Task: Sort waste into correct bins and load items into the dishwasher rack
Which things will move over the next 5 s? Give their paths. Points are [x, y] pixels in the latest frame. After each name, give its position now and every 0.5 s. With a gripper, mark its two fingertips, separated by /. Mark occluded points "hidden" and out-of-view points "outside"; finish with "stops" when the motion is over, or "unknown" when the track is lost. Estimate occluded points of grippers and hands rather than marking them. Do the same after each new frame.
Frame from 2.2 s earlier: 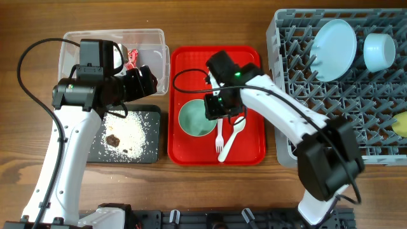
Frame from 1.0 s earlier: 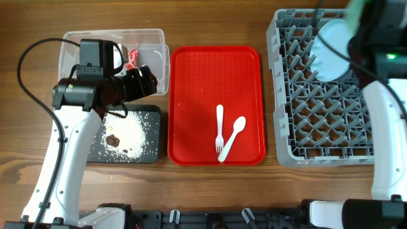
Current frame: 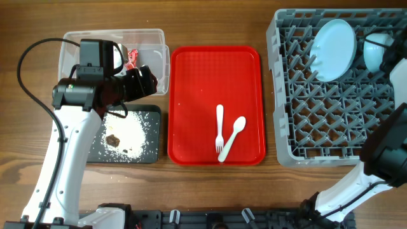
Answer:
white plastic spoon: [233, 138] [233, 138] [233, 138] [233, 138] [233, 138] [233, 138] [238, 130] [258, 107] [278, 110] [294, 111] [294, 111]
robot's right gripper: outside outside [397, 66]/outside [306, 67]/[331, 69] [227, 127]/[249, 127] [225, 132]/[242, 135] [236, 131]/[237, 131] [271, 86]/[272, 86] [292, 96]/[294, 96] [257, 81]/[272, 79] [217, 126]/[232, 125]

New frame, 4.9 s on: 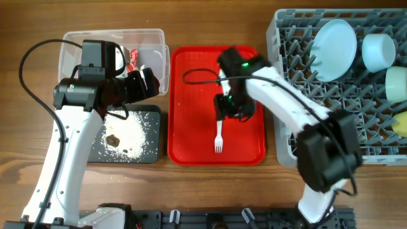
white plastic fork: [219, 129] [223, 128] [254, 118] [291, 109] [292, 118] [292, 118] hidden [292, 118] stops
robot's left gripper: [128, 94]/[158, 84] [128, 94]/[158, 84] [128, 94]/[158, 84] [128, 94]/[158, 84] [128, 91]/[158, 82] [138, 116]/[169, 110] [119, 131]/[154, 132] [118, 134]/[152, 135] stops
robot's right gripper: [219, 118]/[234, 116] [223, 126]/[229, 126] [244, 106]/[246, 106] [297, 94]/[299, 94] [285, 86]/[308, 86] [273, 80]/[304, 79] [290, 105]/[327, 100] [288, 100]/[325, 96] [292, 112]/[331, 104] [282, 120]/[317, 113] [282, 120]/[317, 113]

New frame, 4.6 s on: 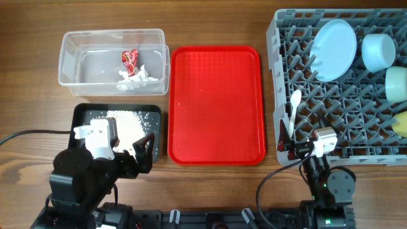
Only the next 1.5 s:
robot's left gripper: [118, 134]/[152, 135] [118, 134]/[152, 135] [108, 124]/[140, 122] [110, 121]/[142, 122]

